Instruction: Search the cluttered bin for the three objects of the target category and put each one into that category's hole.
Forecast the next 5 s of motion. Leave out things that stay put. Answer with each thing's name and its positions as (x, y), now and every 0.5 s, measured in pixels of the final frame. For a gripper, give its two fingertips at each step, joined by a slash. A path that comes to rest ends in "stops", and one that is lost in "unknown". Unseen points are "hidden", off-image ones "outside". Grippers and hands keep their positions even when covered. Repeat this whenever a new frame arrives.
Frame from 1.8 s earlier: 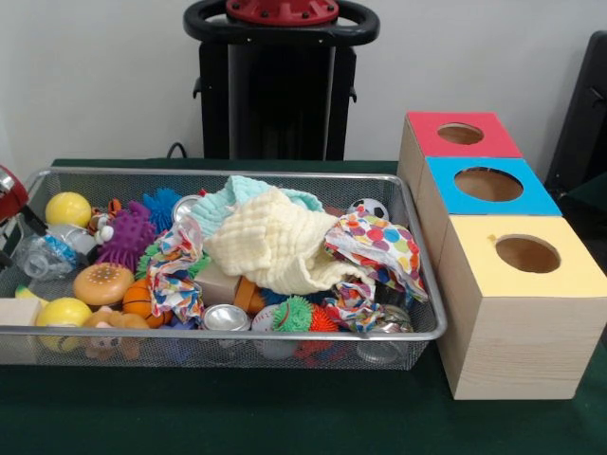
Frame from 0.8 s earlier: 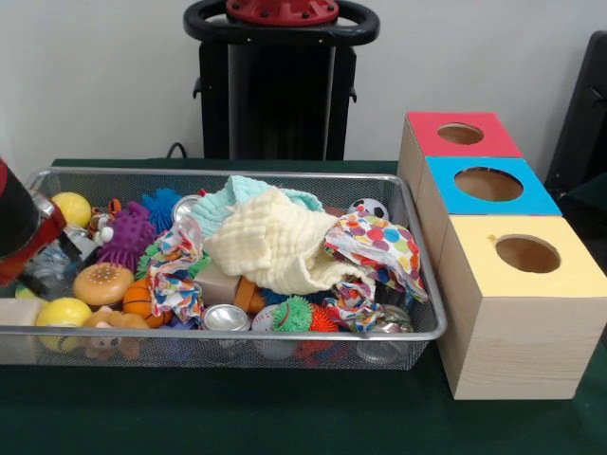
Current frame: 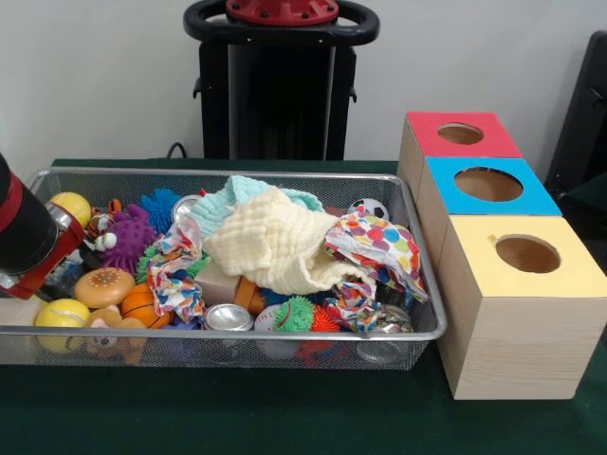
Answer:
gripper: (95, 274)/(72, 301) (95, 274)/(73, 301) (93, 273)/(70, 300) (78, 264)/(54, 292) (66, 256)/(40, 284) (79, 262)/(55, 289) (77, 249)/(54, 276) (54, 236)/(31, 263) (48, 234)/(25, 260) (50, 254)/(26, 279) (51, 267)/(37, 282)

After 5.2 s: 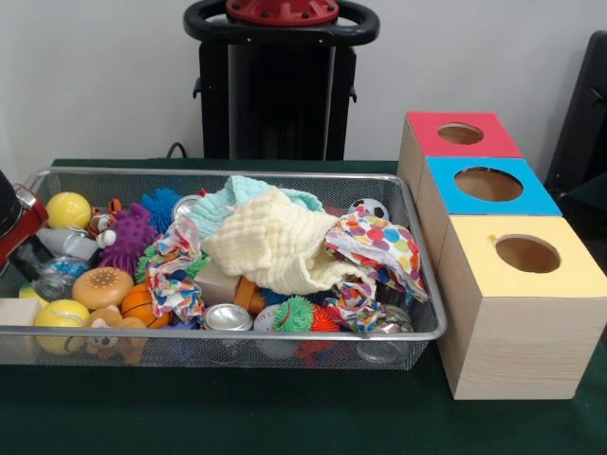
crushed clear plastic bottle with blue label: (57, 278) (58, 277) (66, 269) (100, 238) (135, 214) (165, 208) (202, 221) (240, 216) (262, 200) (295, 185) (328, 181)
pale yellow cloth: (282, 244) (282, 244) (282, 244) (282, 244) (282, 244) (282, 244) (284, 244) (295, 242) stops
gripper: (51, 267)/(36, 283) (45, 272)/(42, 276) (44, 266)/(42, 269) (64, 238)/(62, 239) (105, 212)/(103, 213) (136, 186)/(134, 187) (170, 199)/(168, 200) (221, 203)/(219, 204) (244, 189)/(242, 190) (265, 168)/(263, 169) (307, 159)/(305, 159)

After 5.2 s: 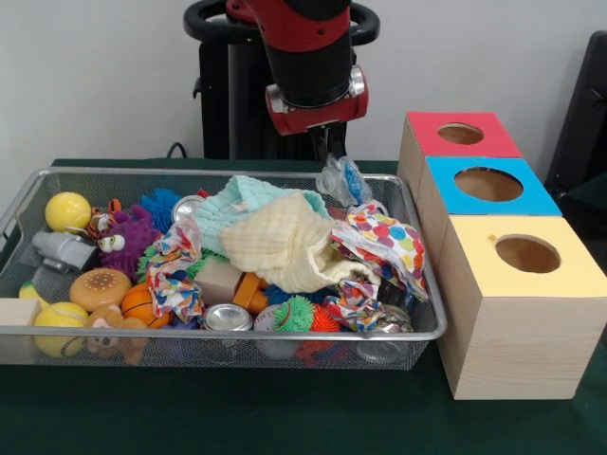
crushed clear plastic bottle with blue label: (343, 181) (357, 178) (378, 179) (396, 181) (407, 180) (420, 171) (423, 148) (444, 134) (486, 133) (487, 155) (468, 184)
gripper: (329, 160)/(327, 160) (339, 156)/(338, 157) (364, 155)/(363, 155) (387, 157)/(386, 158) (392, 158)/(391, 158) (413, 147)/(411, 147) (412, 122)/(410, 122) (425, 109)/(424, 109) (482, 105)/(480, 105) (491, 125)/(489, 124) (456, 164)/(454, 163)

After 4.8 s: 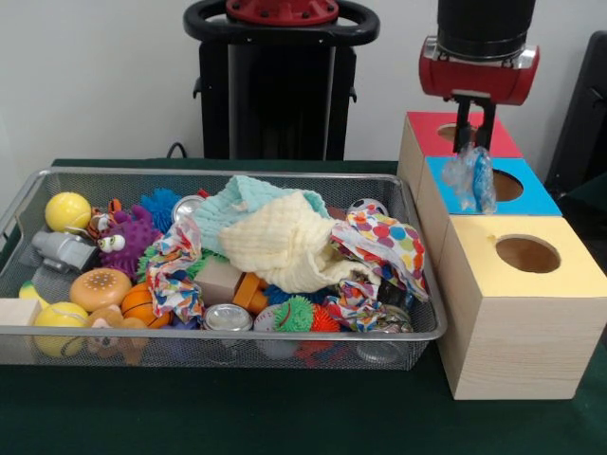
crushed clear plastic bottle with blue label: (469, 177) (466, 195) (487, 194) (491, 204) (483, 212) (478, 218) (479, 219) (480, 210) (469, 194) (460, 183) (473, 176)
gripper: (472, 147)/(470, 147) (457, 174)/(455, 174) (479, 177)/(477, 176) (476, 191)/(474, 191) (474, 199)/(472, 198) (464, 202)/(462, 202) (468, 202)/(466, 201) (473, 196)/(471, 196) (464, 184)/(462, 184) (453, 174)/(451, 174) (463, 169)/(462, 169)

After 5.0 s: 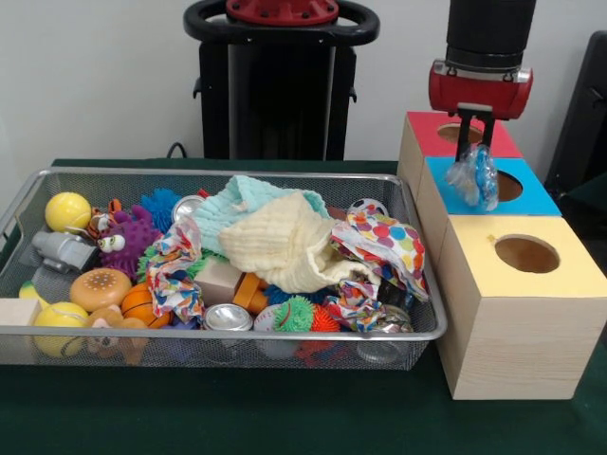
crushed clear plastic bottle with blue label: (473, 176) (497, 171) (480, 173) (477, 173) (479, 173) (478, 173) (484, 174) (486, 174) (487, 173) hidden hidden
gripper: (464, 168)/(463, 168) (483, 164)/(481, 164) (463, 166)/(461, 166) (457, 168)/(456, 168) (458, 168)/(457, 168) (458, 168)/(457, 168) (469, 171)/(446, 166) (474, 172)/(441, 166) (471, 168)/(438, 162) (483, 114)/(447, 110) (495, 80)/(457, 77)

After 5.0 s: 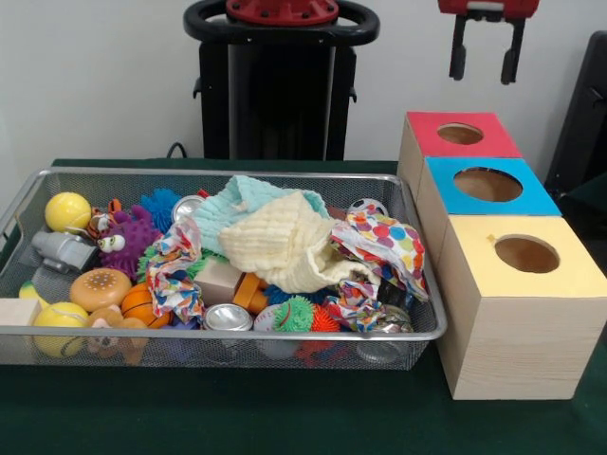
pale yellow cloth: (291, 244) (291, 244) (291, 244) (291, 244) (291, 244) (291, 244) (291, 244) (290, 251) (286, 261) (287, 267) (274, 256)
gripper: (457, 91)/(420, 87) (306, 152)/(279, 143) (304, 159)/(276, 150) (338, 169)/(309, 161) (327, 191)/(297, 183) (318, 192)/(288, 184) (326, 203)/(295, 194) (315, 238)/(288, 231) (290, 253)/(290, 253) (293, 256)/(293, 256) (234, 220)/(234, 220)

